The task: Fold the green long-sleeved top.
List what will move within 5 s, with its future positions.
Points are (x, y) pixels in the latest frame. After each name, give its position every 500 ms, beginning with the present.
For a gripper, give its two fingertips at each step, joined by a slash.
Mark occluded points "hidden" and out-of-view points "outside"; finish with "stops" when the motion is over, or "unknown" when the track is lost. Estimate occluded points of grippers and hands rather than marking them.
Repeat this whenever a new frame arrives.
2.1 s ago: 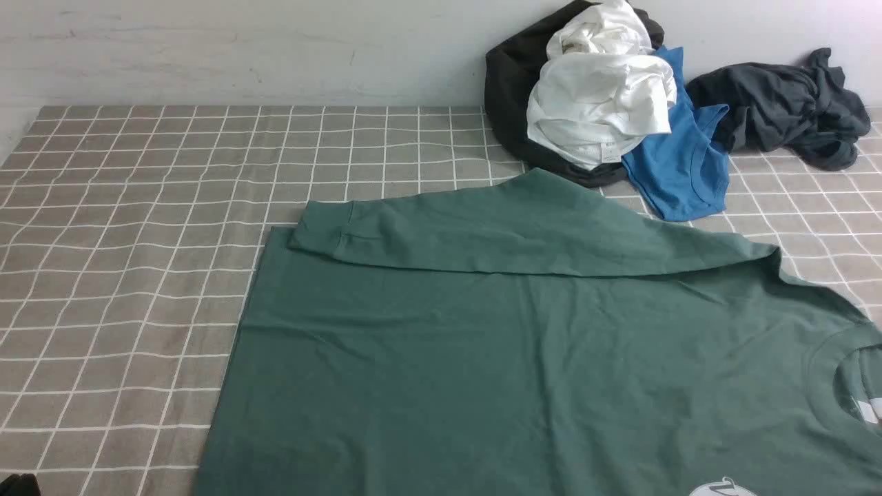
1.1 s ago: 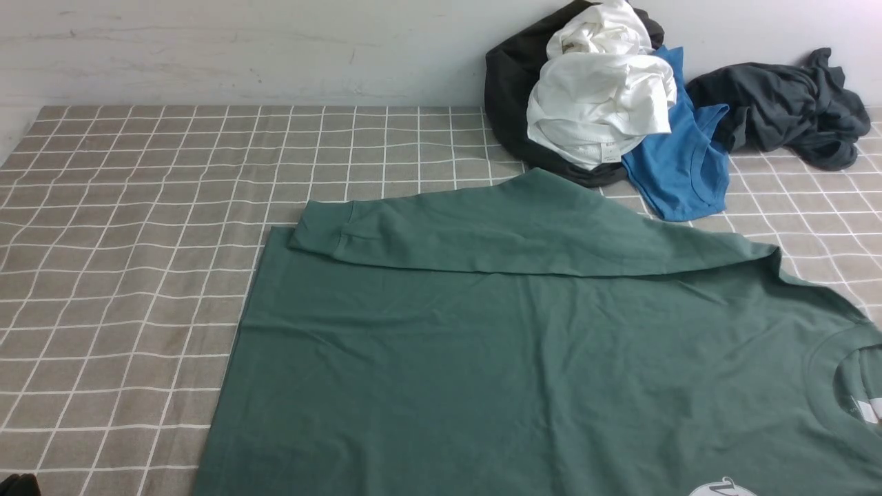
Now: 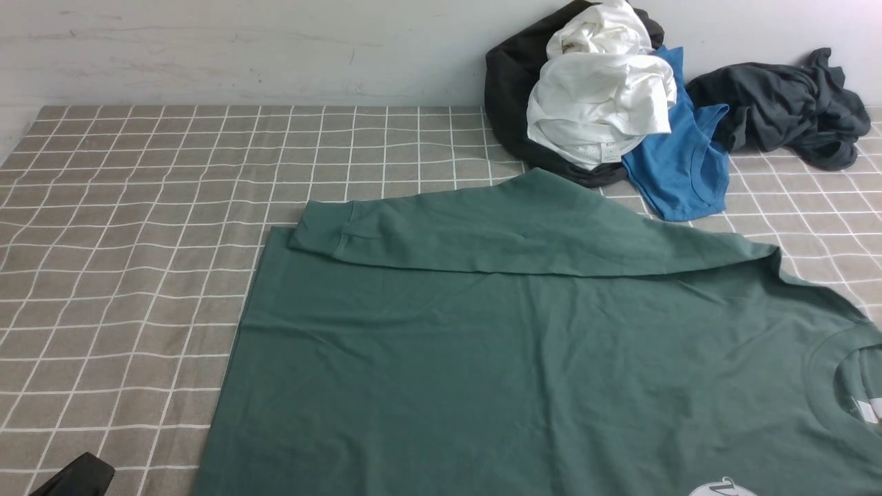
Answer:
robot's left gripper: (94, 473)/(94, 473) (75, 430)/(75, 430) (133, 479)/(138, 483) outside outside (304, 448)/(304, 450) (301, 327)/(305, 332) (277, 225)/(322, 244) (297, 229)/(335, 237) (309, 232)/(331, 236) (316, 231)/(317, 232)
robot's right gripper: outside outside outside outside outside outside (819, 495)/(819, 495) (782, 346)/(782, 346) (724, 334)/(724, 334) stops

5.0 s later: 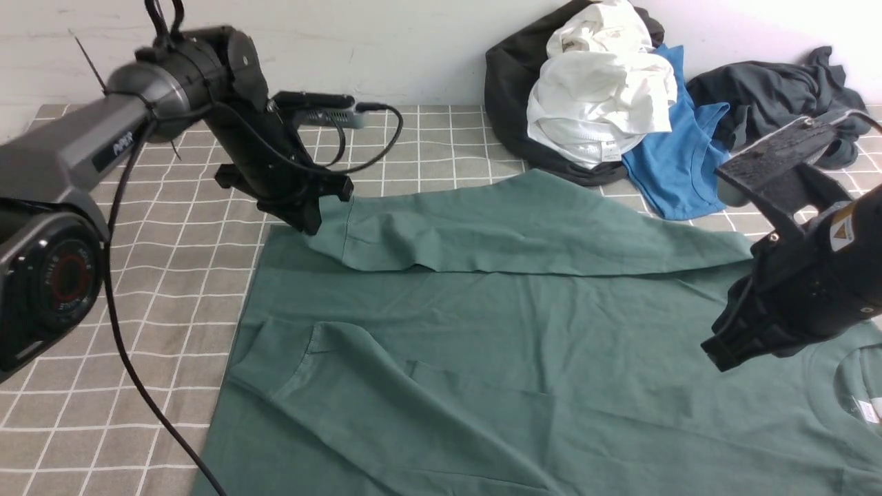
green long-sleeved top: (539, 361) (538, 370) (537, 374) (537, 375) (537, 375) (537, 375) (537, 375) (537, 375) (537, 375) (535, 349) (531, 306)
robot's left gripper: (314, 228)/(315, 228) (248, 307)/(249, 307) (197, 448)/(228, 453) outside outside outside outside outside outside (222, 396)/(224, 399) (262, 197)/(263, 199)
robot's right gripper: (724, 334)/(724, 334) (775, 358)/(775, 358) outside outside outside outside outside outside outside (648, 372)/(649, 367) (605, 197)/(606, 194)

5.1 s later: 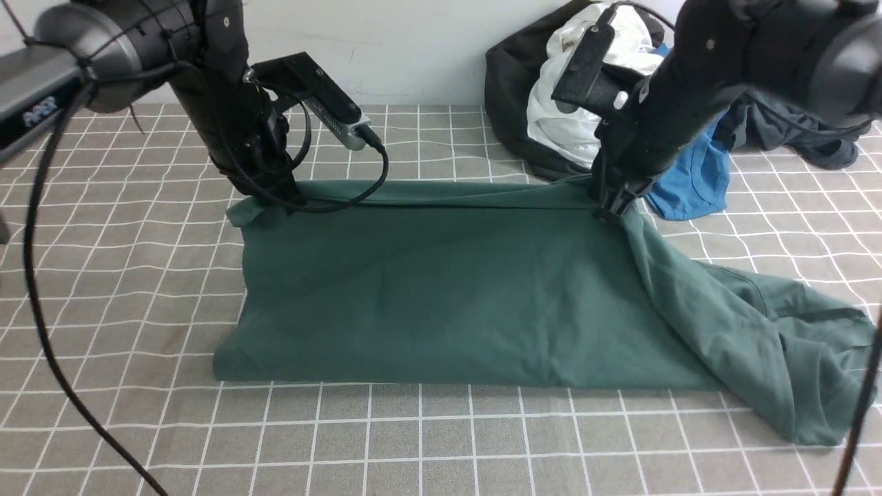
green long-sleeved top: (531, 298) (537, 316) (537, 316) (537, 316) (539, 311) (538, 306) (535, 309) (535, 309) (535, 309) (536, 300) (514, 288)
robot's left gripper: (269, 197)/(270, 198) (264, 205)/(283, 223) (307, 202)/(327, 211) (329, 213)/(329, 213) (327, 212)/(327, 212) (327, 212)/(327, 212) (326, 212)/(326, 212) (326, 212)/(326, 212) (326, 213)/(326, 213) (289, 147)/(289, 147) outside
robot's right gripper: (599, 195)/(600, 191) (620, 214)/(642, 189) (727, 382)/(772, 359) (745, 413)/(793, 394) (804, 299)/(806, 299) (827, 264)/(838, 262) (858, 270)/outside (850, 315)/outside (832, 330)/(872, 335) outside (582, 115)/(588, 111)

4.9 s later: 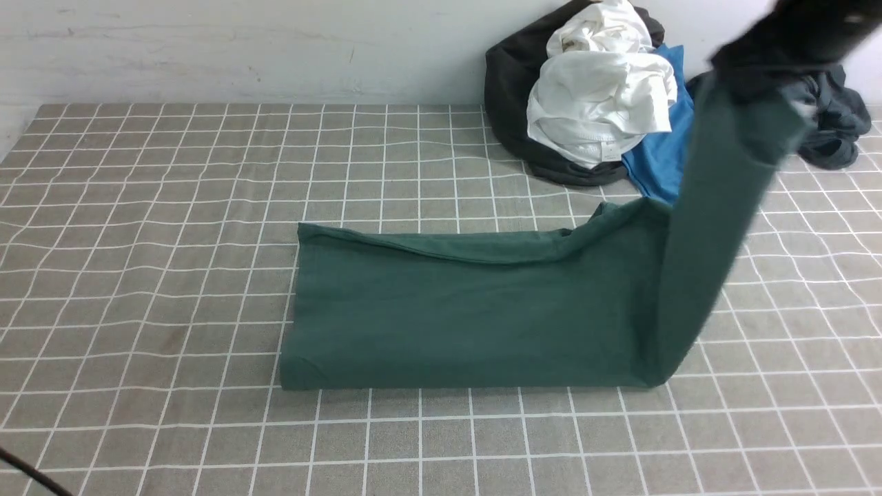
green long-sleeved top: (539, 284) (465, 301) (441, 312) stops
robot's right gripper: (715, 95)/(723, 91) (347, 222)/(353, 218) (317, 243)/(360, 217) (385, 204)/(418, 183) (636, 201)/(639, 198) (841, 234)/(842, 233) (866, 237)/(867, 236) outside outside outside outside

